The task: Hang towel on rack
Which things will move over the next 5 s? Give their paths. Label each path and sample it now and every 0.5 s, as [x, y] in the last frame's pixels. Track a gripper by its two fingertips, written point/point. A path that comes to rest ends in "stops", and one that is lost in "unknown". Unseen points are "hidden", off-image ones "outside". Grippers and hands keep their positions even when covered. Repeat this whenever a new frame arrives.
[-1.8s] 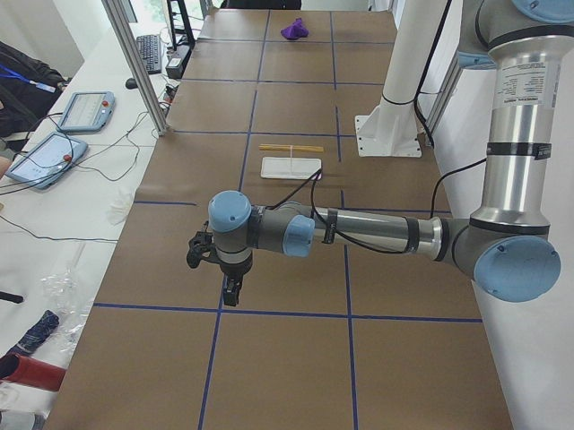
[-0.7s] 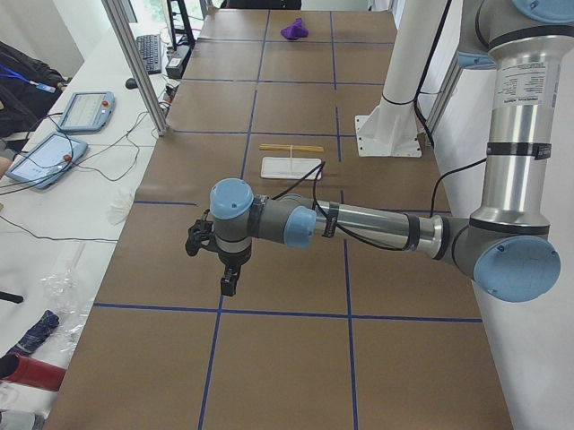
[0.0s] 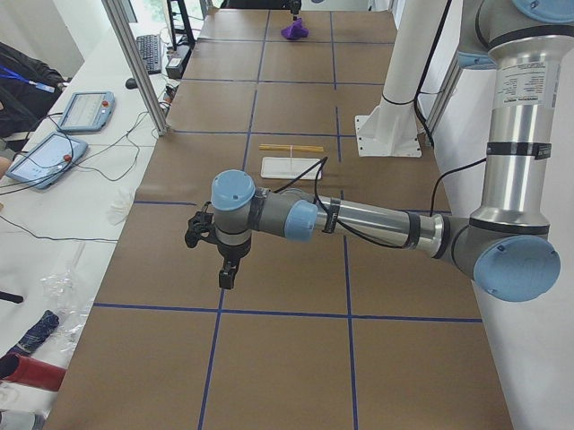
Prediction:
purple towel: [294, 30] [294, 30] [294, 31] [294, 32] [292, 31] [287, 28] [273, 28] [256, 30] [242, 36] [240, 51] [256, 64]
robot's left gripper: [230, 285]/[240, 256] [230, 284]/[240, 255] [230, 284]/[240, 255] [229, 283]/[240, 255] [227, 280]/[238, 252] [226, 277]/[237, 249] [222, 271]/[234, 243] [205, 251]/[218, 224] [199, 227]/[209, 200] [204, 195]/[209, 167] [221, 157]/[219, 129]
robot's right gripper: [296, 22]/[294, 15] [303, 28]/[299, 20] [306, 31]/[301, 23] [305, 32]/[301, 25] [300, 31]/[300, 31] [291, 23]/[291, 23] [277, 7]/[277, 7] [258, 6]/[258, 6] [248, 23]/[248, 23] [246, 38]/[246, 38] [260, 53]/[260, 53]

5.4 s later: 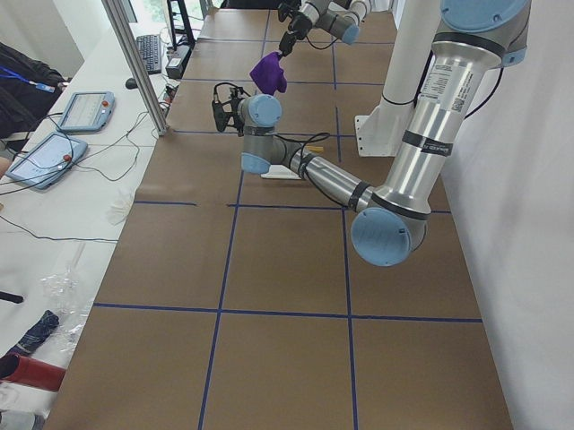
purple towel: [268, 73] [269, 71] [271, 68] [273, 67] [276, 66] [279, 66] [282, 68] [285, 70] [287, 72] stops
robot's left gripper: [236, 128]/[232, 101] [264, 109]/[259, 84] [276, 102]/[270, 78] [277, 98]/[272, 74] [277, 94]/[272, 70] [277, 91]/[273, 69] [277, 86]/[273, 65] [277, 84]/[273, 63] stops
robot's right gripper: [275, 62]/[275, 62] [278, 59]/[278, 59] [279, 57]/[279, 57] [281, 54]/[281, 54] [284, 55]/[284, 55] [285, 55]/[285, 55] [287, 57]/[287, 58] [289, 61]/[289, 61] stops

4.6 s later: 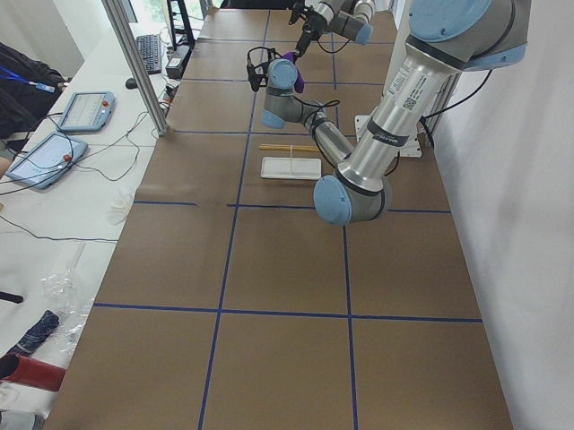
purple towel: [289, 73] [289, 73] [290, 73] [291, 72] [291, 72] [284, 81] [278, 90] [275, 94] [280, 91] [284, 92] [289, 110]
robot's left gripper: [276, 81]/[272, 59] [276, 81]/[271, 61] [275, 75]/[273, 67] [274, 71]/[274, 71] [274, 71]/[274, 70] [274, 71]/[273, 70] [273, 69]/[273, 69] [271, 59]/[271, 58] [267, 51]/[267, 51] [280, 61]/[280, 60] [289, 88]/[289, 88]
robot's right gripper: [292, 62]/[292, 63] [293, 62]/[293, 63] [294, 60]/[294, 61] [294, 59]/[294, 60] [297, 55]/[296, 59] [311, 44]/[307, 56] [310, 33]/[306, 42] [290, 20]/[287, 20] [284, 19]/[282, 16] [285, 17]/[284, 13] [288, 12]/[287, 7]

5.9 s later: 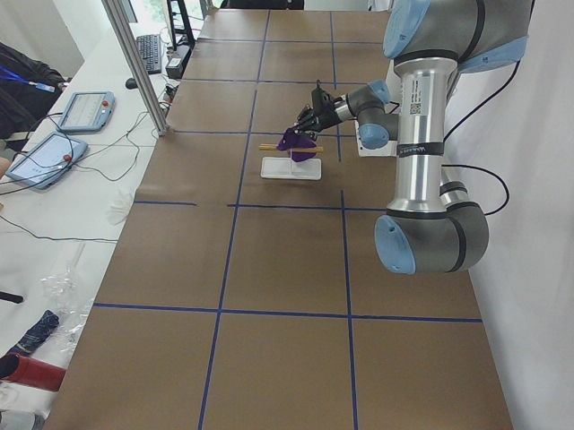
purple towel: [297, 145] [294, 150] [292, 154] [292, 157] stops
robot's left gripper: [289, 133]/[289, 132] [287, 159]/[287, 159] [287, 169]/[287, 168] [293, 177]/[291, 164] [308, 181]/[306, 163] [303, 175]/[302, 156] [290, 173]/[291, 152] [266, 189]/[274, 169] [238, 235]/[251, 212] [236, 297]/[250, 268] [249, 325]/[258, 293]
robot's right gripper: [289, 9]/[289, 5] [290, 9]/[289, 5] [290, 8]/[289, 5] [290, 8]/[289, 5] [291, 8]/[290, 5] [292, 9]/[291, 6] [293, 15]/[293, 10] [294, 11]/[293, 5] outside outside outside

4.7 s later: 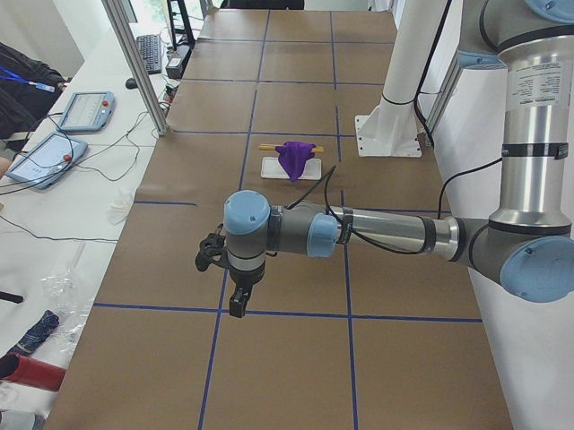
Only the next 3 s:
robot's left gripper: [241, 312]/[254, 281] [251, 326]/[258, 293] [251, 318]/[255, 285] stops

